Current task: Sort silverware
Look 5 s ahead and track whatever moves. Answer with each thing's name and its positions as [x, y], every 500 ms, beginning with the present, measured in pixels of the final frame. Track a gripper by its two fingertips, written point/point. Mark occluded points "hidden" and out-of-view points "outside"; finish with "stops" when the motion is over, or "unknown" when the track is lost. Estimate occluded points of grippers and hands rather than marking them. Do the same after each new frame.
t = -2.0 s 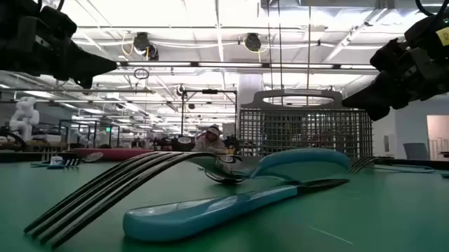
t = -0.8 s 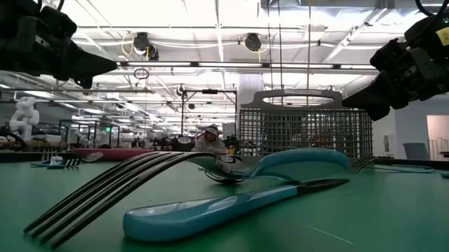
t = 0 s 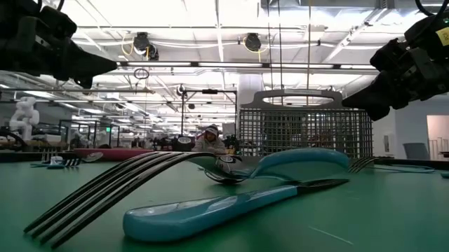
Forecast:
robot's left gripper: [116, 67]/[116, 67] [116, 67]/[116, 67] [116, 67]/[116, 67] [116, 66]/[116, 66] [119, 51]/[119, 51] [121, 47]/[121, 47] [125, 53]/[125, 53] [141, 75]/[141, 75] [150, 55]/[150, 55] [145, 64]/[145, 64] [146, 65]/[146, 65]
robot's right gripper: [342, 104]/[342, 104] [342, 104]/[342, 104] [341, 101]/[341, 101] [339, 94]/[339, 94] [342, 86]/[340, 89] [322, 67]/[319, 75] [285, 79]/[283, 85] [239, 82]/[244, 90] [223, 124]/[233, 129] [217, 143]/[227, 145] [218, 149]/[228, 151]

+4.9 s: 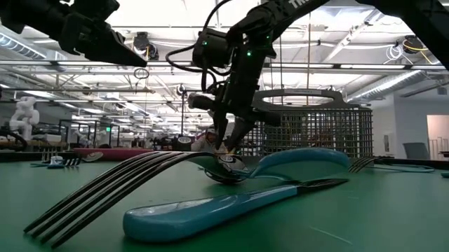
blue-handled spoon: hidden hidden hidden [238, 132] [249, 79] [284, 57] [307, 67] [312, 82] [314, 93] [307, 117] [307, 125]
robot's right gripper: [218, 149]/[228, 151] [220, 166]/[230, 167] [229, 170]/[234, 170] [238, 160]/[238, 160] [217, 62]/[218, 62] [281, 54]/[281, 54] [305, 57]/[305, 57] [307, 79]/[307, 79] [305, 85]/[307, 85] [303, 89]/[310, 88] [303, 78]/[312, 77]

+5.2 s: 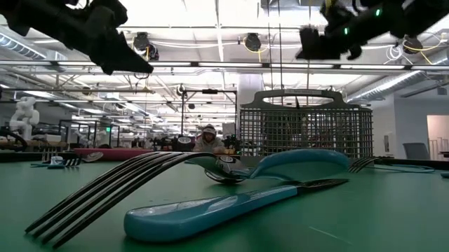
robot's left gripper: [153, 71]/[153, 71] [152, 84]/[152, 84] [153, 88]/[153, 88] [156, 82]/[156, 82] [158, 79]/[158, 79] [164, 68]/[164, 68] stops
robot's right gripper: [294, 55]/[302, 56] [273, 64]/[277, 70] [348, 80]/[351, 89] [446, 66]/outside outside outside outside outside outside outside outside

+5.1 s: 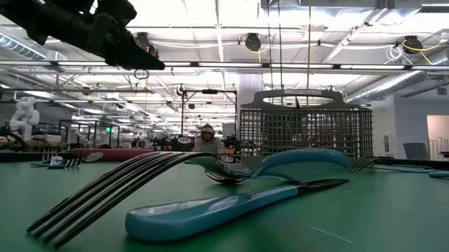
blue-handled spoon: hidden hidden [412, 66] [361, 36] [336, 49] [310, 63] [305, 72] [309, 84] [310, 95] [311, 102] [310, 112]
robot's left gripper: [164, 67]/[164, 67] [164, 67]/[164, 67] [165, 65]/[165, 65] [166, 62]/[166, 62] [166, 63]/[166, 63] [166, 63]/[166, 63] [164, 67]/[164, 67] [149, 90]/[149, 90] [131, 74]/[131, 74] [119, 95]/[119, 95] [130, 78]/[130, 76]
robot's right gripper: outside outside [412, 63]/[412, 63] [329, 47]/[329, 47] [323, 51]/[323, 51] [300, 68]/[300, 68] [300, 59]/[300, 59] [302, 80]/[302, 80] [304, 91]/[304, 91] [306, 97]/[308, 97] [306, 96]/[311, 96]

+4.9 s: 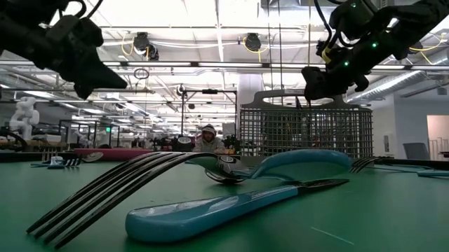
blue-handled spoon: [277, 167] [277, 167] [277, 167] [277, 167] [277, 167] [277, 167] [277, 167] [278, 167] [278, 168] [303, 171] [246, 118]
robot's left gripper: [127, 84]/[127, 84] [138, 66]/[135, 57] [137, 53]/[129, 43] [135, 47]/[124, 35] [138, 47]/[126, 35] [139, 47]/[128, 34] [138, 46]/[127, 34] [138, 35]/[125, 21] stops
robot's right gripper: [307, 99]/[311, 99] [296, 63]/[304, 65] [265, 21]/[268, 30] [240, 32]/[239, 41] [244, 63]/[250, 83] [228, 74]/[245, 96] [205, 139]/[232, 153] [208, 159]/[236, 168] [221, 167]/[249, 173] [232, 178]/[241, 179] [194, 132]/[194, 132]

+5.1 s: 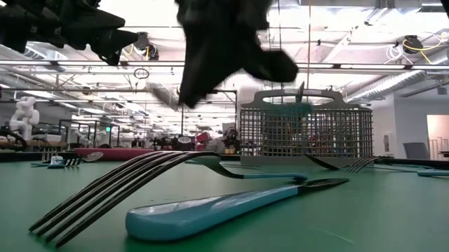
blue-handled spoon: [230, 104] [261, 41] [301, 48] [317, 70] [320, 88] [319, 104] [321, 117] stops
robot's left gripper: [137, 37]/[124, 24] [138, 39]/[125, 26] [138, 49]/[127, 38] [140, 52]/[131, 42] [140, 52]/[131, 42] [140, 52]/[131, 42] [139, 56]/[129, 46] stops
robot's right gripper: [187, 99]/[187, 99] [247, 30]/[247, 30] [301, 46]/[301, 46] [310, 64]/[310, 64] [315, 88]/[315, 88] [309, 96]/[311, 96] [307, 86]/[312, 87] [296, 61]/[299, 64] [300, 62]/[311, 69] [299, 85]/[314, 91] [301, 92]/[311, 97]

